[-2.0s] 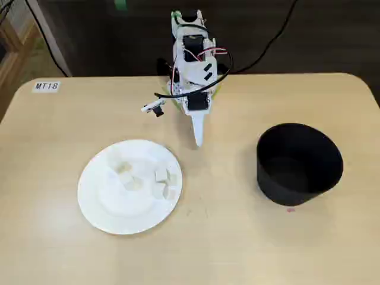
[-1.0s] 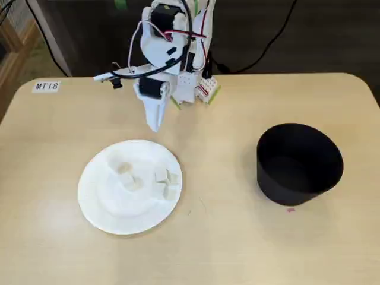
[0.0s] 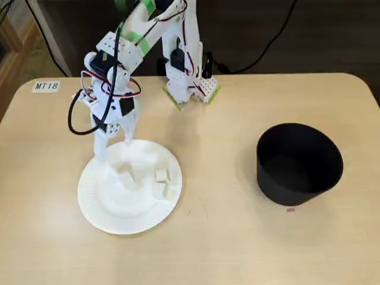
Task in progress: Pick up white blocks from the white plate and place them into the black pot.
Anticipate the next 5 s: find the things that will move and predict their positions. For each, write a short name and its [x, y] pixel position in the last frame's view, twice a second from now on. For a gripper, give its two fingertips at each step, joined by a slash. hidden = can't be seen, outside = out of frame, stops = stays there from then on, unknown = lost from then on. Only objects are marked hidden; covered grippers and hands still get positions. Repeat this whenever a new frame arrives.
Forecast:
white block: [115, 161] [111, 163] [107, 166] [129, 162] [300, 131] [304, 142] [287, 172] [284, 178] stops
white gripper: [99, 159]/[128, 144] [97, 164]/[123, 150] [95, 168]/[117, 156] [119, 169]/[135, 154] [312, 131]/[297, 135] [315, 144]/[301, 147] [270, 144]/[265, 144] [192, 144]/[195, 140] [133, 163]/[154, 148] [119, 174]/[142, 160] [116, 183]/[137, 172]

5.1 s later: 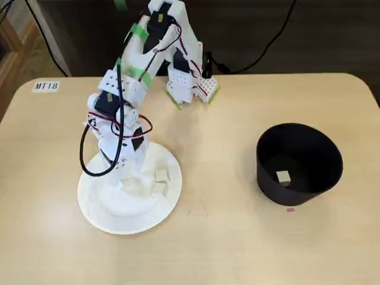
white block: [126, 183] [116, 183] [228, 132] [290, 138] [304, 166] [299, 178] [293, 184] [287, 189] stops
white gripper: [115, 185]/[136, 175] [105, 186]/[125, 176] [224, 142]/[224, 136] [299, 142]/[287, 142] [318, 144]/[295, 146] [270, 146]/[253, 146] [208, 148]/[201, 146] [160, 151]/[161, 148] [165, 159]/[170, 156] [163, 166]/[175, 164] [149, 174]/[174, 169]

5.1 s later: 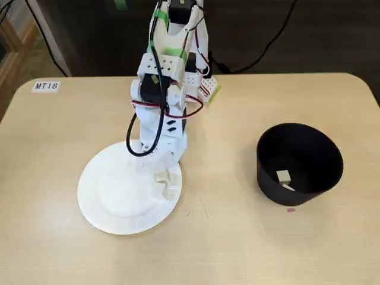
white block: [161, 175] [161, 175] [161, 175] [156, 176] [140, 203] [255, 180] hidden hidden [300, 182] [299, 186] [299, 186]
white block: [159, 191] [159, 191] [159, 191] [159, 191] [148, 197] stops
white gripper: [147, 176]/[173, 170] [148, 178]/[173, 174] [149, 180]/[172, 177] [146, 180]/[167, 179] [131, 212]/[148, 198] [265, 187]/[253, 181] [309, 158]/[290, 156] [323, 150]/[299, 147] [272, 161]/[251, 157] [168, 170]/[173, 164] [138, 191]/[153, 178]

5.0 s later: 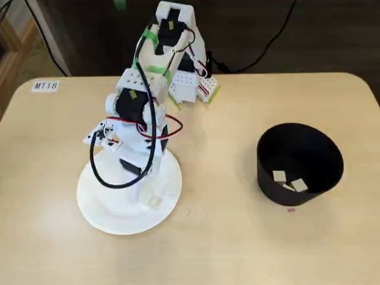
white block: [279, 178] [279, 178] [279, 178] [279, 178] [279, 178] [279, 178] [279, 178] [279, 178] [274, 177] stops
white block: [146, 197] [146, 197] [146, 197] [127, 200] [106, 205] [313, 131] [308, 146] [299, 180] [295, 168] [294, 163] [294, 163]
white gripper: [138, 191]/[153, 178] [137, 197]/[153, 184] [137, 202]/[153, 190] [119, 208]/[134, 194] [97, 216]/[112, 199] [335, 132]/[308, 130] [319, 149]/[303, 148] [327, 150]/[297, 151] [234, 101]/[225, 100] [198, 116]/[198, 114] [199, 140]/[199, 138]

